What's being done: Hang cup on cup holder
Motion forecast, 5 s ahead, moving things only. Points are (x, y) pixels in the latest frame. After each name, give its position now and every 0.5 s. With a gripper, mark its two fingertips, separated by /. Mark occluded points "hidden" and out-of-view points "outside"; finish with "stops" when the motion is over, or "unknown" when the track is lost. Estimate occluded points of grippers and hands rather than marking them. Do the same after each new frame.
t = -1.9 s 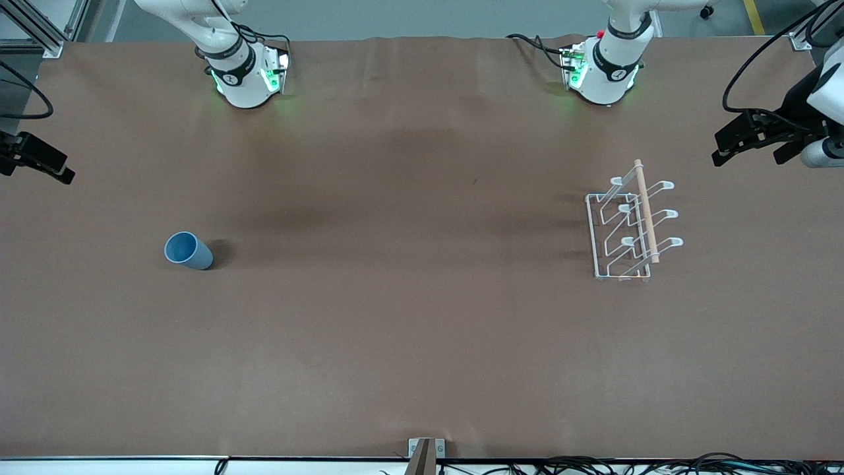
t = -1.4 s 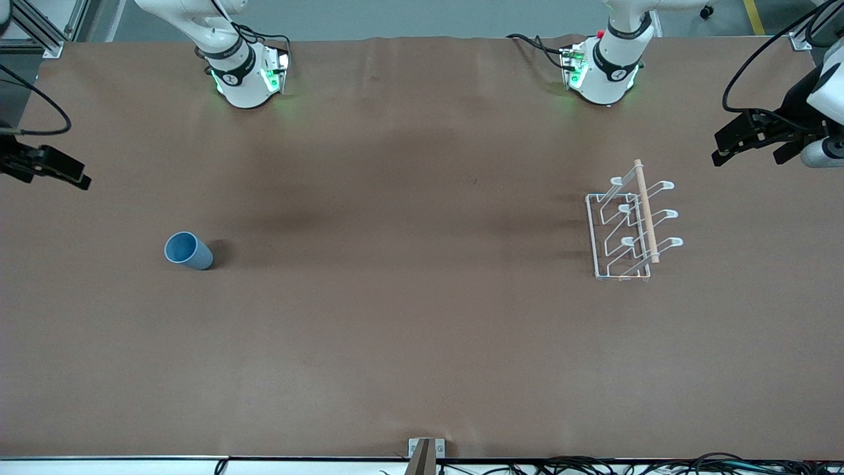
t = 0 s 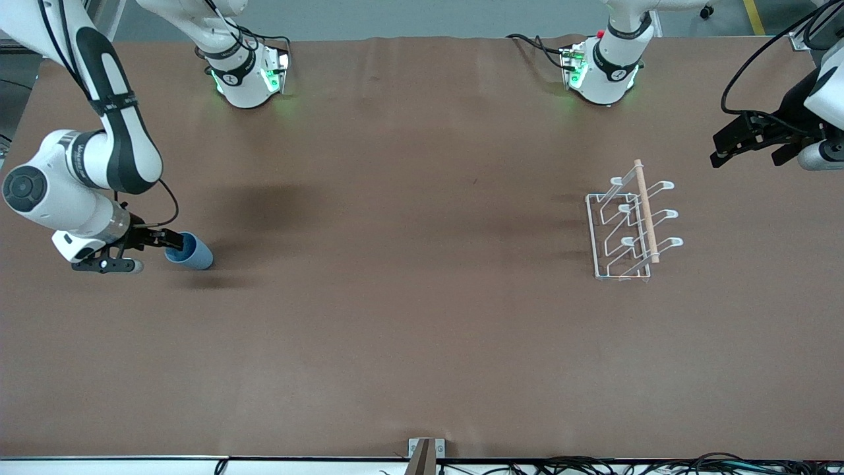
blue cup: (189, 251) (189, 251) (189, 251) (187, 251) (169, 253) (252, 238) (326, 218) (382, 203) (420, 196) (440, 195) (455, 195)
robot's left gripper: (715, 163)/(772, 161) (715, 163)/(771, 161) (715, 164)/(771, 161) (714, 165)/(770, 163) (713, 165)/(769, 163) (710, 167)/(766, 165) (707, 167)/(763, 165) (687, 166)/(743, 173) (618, 166)/(667, 191) (542, 163)/(576, 201) (484, 143)/(503, 183)
robot's right gripper: (144, 246)/(179, 247) (155, 251)/(188, 251) (169, 250)/(181, 250) (173, 250)/(175, 250) (153, 253)/(155, 253) (237, 241)/(239, 241) (321, 218)/(322, 218) (377, 207)/(378, 206) (411, 201)/(412, 200) (431, 201)/(431, 201) (444, 201)/(444, 200)

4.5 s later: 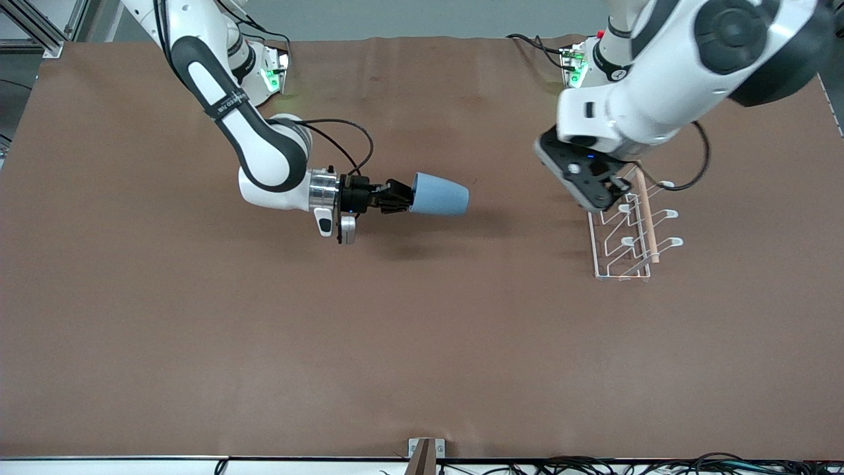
blue cup: (439, 195) (455, 195) (455, 195) (455, 195) (455, 195) (457, 196) (460, 197) (469, 198) (492, 198) (541, 193) (617, 194)
robot's left gripper: (546, 163)/(581, 202) (485, 143)/(505, 183) (479, 163)/(483, 205) (462, 175)/(464, 216) (455, 176)/(452, 216) (457, 180)/(453, 217) (458, 184)/(454, 216) (460, 186)/(457, 219) (483, 186)/(480, 219) (543, 179)/(540, 214) (618, 180)/(619, 217)
robot's right gripper: (430, 202)/(430, 201) (444, 201)/(444, 200) (444, 202)/(445, 201) (445, 201)/(445, 201) (445, 201)/(445, 201) (447, 200)/(447, 199) (447, 200)/(447, 200) (442, 205)/(448, 195) (434, 211)/(443, 197) (391, 239)/(403, 221) (315, 267)/(332, 246)

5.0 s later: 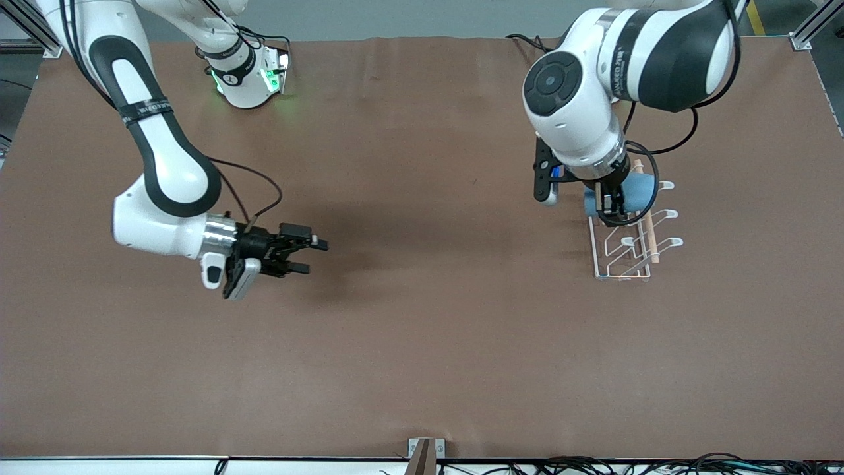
blue cup: (621, 194) (651, 202) (649, 213) (641, 225) (638, 228) (634, 231) (631, 234) (630, 234) (626, 238) (619, 246) (617, 248)
robot's left gripper: (621, 180)/(622, 217) (650, 190)/(651, 226) (652, 201)/(654, 234) (648, 212)/(650, 244) (648, 214)/(649, 245) (643, 218)/(644, 248) (638, 220)/(641, 249) (638, 220)/(641, 250) (638, 217)/(645, 250) (639, 213)/(649, 248) (644, 206)/(663, 240)
robot's right gripper: (311, 268)/(328, 246) (224, 280)/(256, 263) (140, 273)/(181, 264) (93, 240)/(140, 240) (50, 187)/(100, 194) (7, 174)/(60, 184) (7, 170)/(59, 179) (9, 169)/(61, 179) stops

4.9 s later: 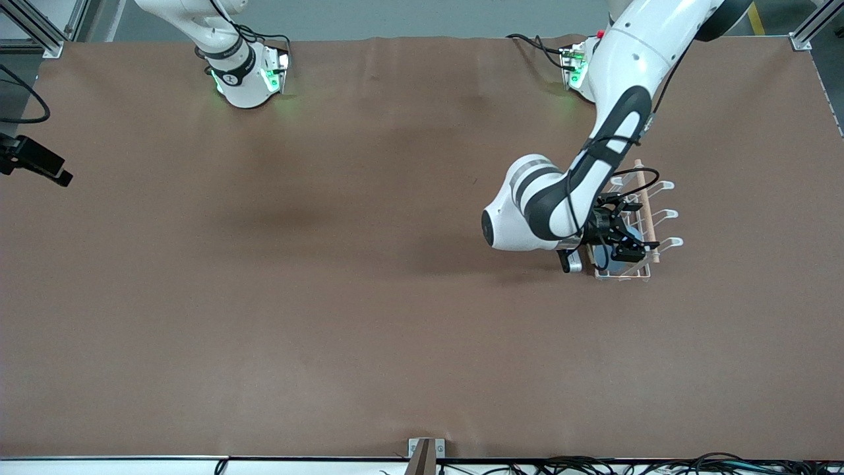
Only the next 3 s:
robot's left gripper: (642, 208)/(659, 243) (651, 199)/(682, 229) (652, 211)/(706, 220) (710, 189)/(769, 188) (738, 146)/(800, 144) (740, 160)/(798, 157) (732, 174)/(789, 172)

